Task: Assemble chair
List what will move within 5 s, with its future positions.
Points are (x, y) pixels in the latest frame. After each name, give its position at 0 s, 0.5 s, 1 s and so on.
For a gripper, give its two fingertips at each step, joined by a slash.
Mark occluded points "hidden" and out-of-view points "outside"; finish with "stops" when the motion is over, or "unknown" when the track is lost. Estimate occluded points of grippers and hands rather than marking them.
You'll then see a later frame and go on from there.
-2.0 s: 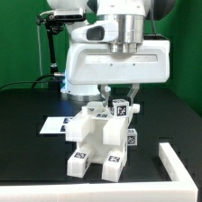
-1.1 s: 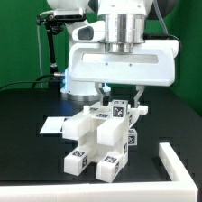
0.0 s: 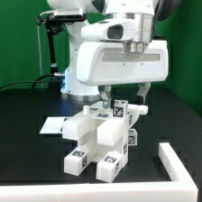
gripper: (112, 107)/(136, 104) (112, 109)/(126, 104) (114, 108)/(122, 105) (113, 107)/(124, 105) (112, 107)/(127, 107) (109, 106)/(133, 107) (104, 106)/(137, 106) (110, 108)/(134, 105) (118, 108)/(128, 103) (116, 109)/(120, 104) (116, 108)/(120, 105)

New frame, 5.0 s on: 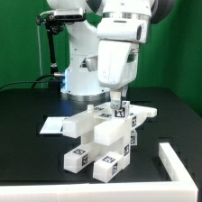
white chair assembly: (105, 135) (107, 134) (111, 133) (112, 132) stops
white cube nut with tags: (121, 110) (118, 110) (114, 110) (112, 111) stops
gripper: (116, 108)/(120, 105) (107, 107)/(119, 106) (104, 107)/(119, 106) (95, 103)/(126, 103) (99, 80)/(131, 79) (98, 84)/(130, 83) (97, 85)/(126, 84) (95, 87)/(124, 86) (95, 85)/(124, 84) stops

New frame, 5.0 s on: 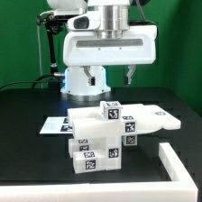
white chair assembly: (112, 132) (113, 133) (114, 134) (115, 136) (118, 140) (120, 141) stops
white cube nut with tags: (112, 111) (112, 111) (112, 113) (112, 116) (115, 119) (116, 120) stops
gripper: (95, 85)/(124, 84) (95, 99)/(122, 99) (95, 109)/(124, 109) (98, 111)/(129, 111) (100, 113)/(130, 113) (108, 115)/(137, 114) (107, 118)/(135, 117) (106, 127)/(133, 127) (107, 129)/(134, 129) (110, 133)/(137, 133) (111, 135)/(137, 135)

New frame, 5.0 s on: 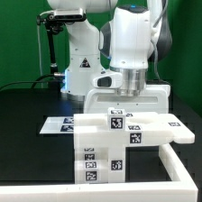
white cube nut with tags: (116, 120) (116, 120) (116, 120) (116, 120) (117, 120) (117, 120) (117, 120) (117, 120) (117, 121) (115, 120) (111, 120)
white cube nut with tags: hidden hidden hidden hidden hidden hidden (118, 100) (115, 101) (113, 101) (111, 102) (111, 104)
gripper: (111, 135)/(137, 135) (112, 138)/(139, 138) (120, 138)/(132, 138) (120, 133)/(132, 133) (111, 91)/(124, 90) (103, 94)/(117, 93) (109, 102)/(123, 101) (105, 102)/(119, 101) (100, 103)/(114, 102) (103, 104)/(116, 103) (101, 106)/(115, 105)

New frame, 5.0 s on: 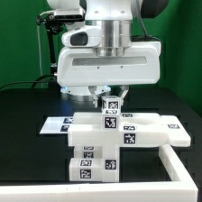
white chair assembly: (116, 141) (116, 141) (116, 141) (113, 141) (112, 140) (111, 140) stops
white cube nut with tags: (111, 120) (111, 120) (111, 120) (109, 120) (108, 119) (106, 119) stops
white cube nut with tags: (111, 104) (110, 105) (110, 105) (106, 105) (104, 106) (104, 105) (104, 105) (104, 105) (104, 105) (105, 105) (103, 105)
gripper: (101, 106)/(115, 105) (100, 107)/(114, 106) (100, 107)/(114, 106) (101, 106)/(114, 107) (103, 106)/(114, 108) (102, 105)/(118, 109) (96, 105)/(124, 108) (88, 107)/(120, 106) (87, 109)/(116, 104) (95, 108)/(108, 106) (94, 108)/(108, 106)

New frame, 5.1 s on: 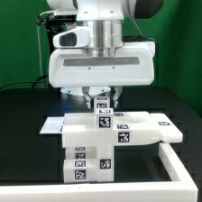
gripper: (95, 107)/(109, 107) (98, 107)/(110, 108) (97, 106)/(112, 109) (90, 106)/(120, 107) (87, 108)/(118, 106) (89, 109)/(113, 104) (96, 108)/(106, 106) (95, 107)/(109, 107) (96, 107)/(110, 107) (96, 107)/(108, 108) (94, 107)/(111, 109)

